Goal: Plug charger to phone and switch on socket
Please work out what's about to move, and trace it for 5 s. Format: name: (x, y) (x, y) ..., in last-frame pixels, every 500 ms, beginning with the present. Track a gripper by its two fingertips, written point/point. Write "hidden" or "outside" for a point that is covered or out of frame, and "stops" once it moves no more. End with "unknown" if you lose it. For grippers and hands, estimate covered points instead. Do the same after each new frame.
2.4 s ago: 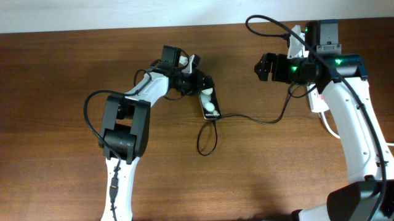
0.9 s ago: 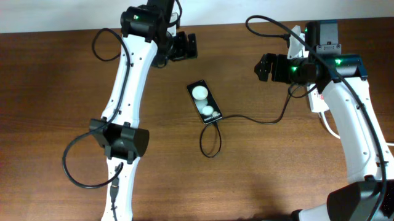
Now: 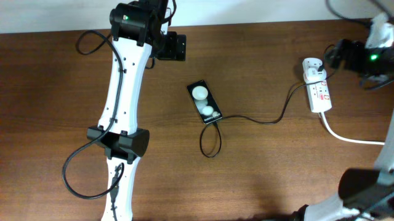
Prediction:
robot's left gripper: (149, 55)/(181, 54) (149, 55)/(181, 54) (149, 55)/(181, 54) (149, 55)/(181, 54) (149, 55)/(181, 54) (149, 55)/(181, 54) (149, 55)/(181, 54) (149, 55)/(181, 54) (149, 55)/(181, 54) (148, 52)/(180, 52) (129, 74)/(159, 71)
robot's right gripper: (322, 58)/(352, 68) (316, 69)/(338, 77) (305, 72)/(326, 79) (303, 75)/(325, 82) (301, 75)/(323, 80) (300, 75)/(321, 81) (301, 76)/(322, 85) (335, 49)/(365, 59) (349, 39)/(382, 51) stops

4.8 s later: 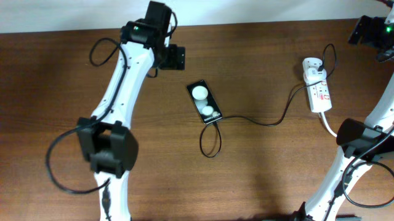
robot's left gripper: (150, 64)/(179, 64) (113, 90)/(146, 86) (105, 140)/(133, 131) (99, 156)/(125, 144) (87, 150)/(114, 136) (101, 142)/(134, 140) stops
robot's right gripper: (349, 39)/(382, 51) (349, 39)/(383, 51) (349, 39)/(383, 51) (349, 39)/(383, 51) (349, 39)/(383, 51) (349, 39)/(383, 51) (349, 39)/(383, 51) (349, 38)/(383, 51) (298, 34)/(328, 39) (282, 60)/(319, 54) (277, 123)/(311, 118)

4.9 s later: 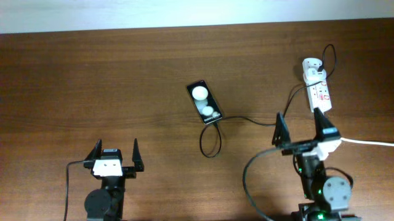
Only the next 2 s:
robot's right gripper: (280, 114)/(314, 109) (274, 134)/(305, 131) stops

